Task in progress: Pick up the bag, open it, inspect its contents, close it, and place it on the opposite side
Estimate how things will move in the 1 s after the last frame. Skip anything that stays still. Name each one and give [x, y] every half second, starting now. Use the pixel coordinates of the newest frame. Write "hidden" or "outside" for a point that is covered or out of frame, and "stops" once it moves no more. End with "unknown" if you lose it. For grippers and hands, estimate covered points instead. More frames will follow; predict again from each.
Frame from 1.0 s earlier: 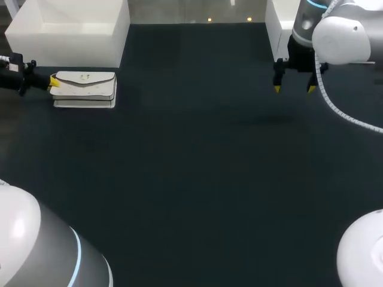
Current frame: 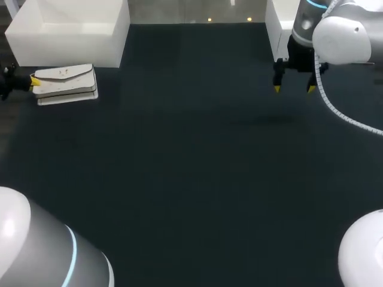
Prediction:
robot's left gripper: [36, 84] [38, 81] [28, 81]

